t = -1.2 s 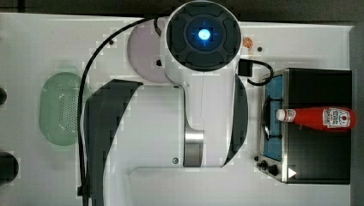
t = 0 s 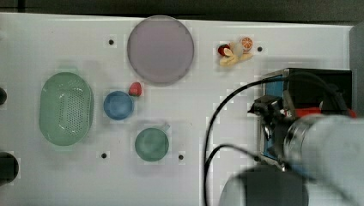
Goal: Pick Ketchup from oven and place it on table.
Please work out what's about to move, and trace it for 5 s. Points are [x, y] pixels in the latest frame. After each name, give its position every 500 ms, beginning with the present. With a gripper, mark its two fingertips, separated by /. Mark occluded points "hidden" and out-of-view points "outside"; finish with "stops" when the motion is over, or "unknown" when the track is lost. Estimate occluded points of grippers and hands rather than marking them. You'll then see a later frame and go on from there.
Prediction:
red ketchup bottle: [318, 118] [318, 118] [318, 118] [318, 118] [319, 114] [319, 110] [327, 109] [333, 108] [313, 98] hidden hidden
gripper: [278, 149]/[262, 111] [309, 139]/[301, 106] [355, 136]/[352, 101] [340, 135]/[341, 104] [326, 132]/[328, 104] [328, 121]/[330, 100] [330, 129]/[331, 107] [356, 119]/[354, 92] [298, 97]/[288, 68] [208, 85]/[191, 63] [183, 102]/[168, 85]

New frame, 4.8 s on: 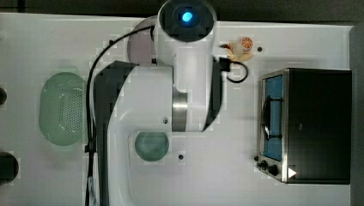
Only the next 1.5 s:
gripper: [186, 96]/[170, 79] [191, 117]/[179, 103] [206, 116]/[195, 100] [200, 119]/[184, 99]

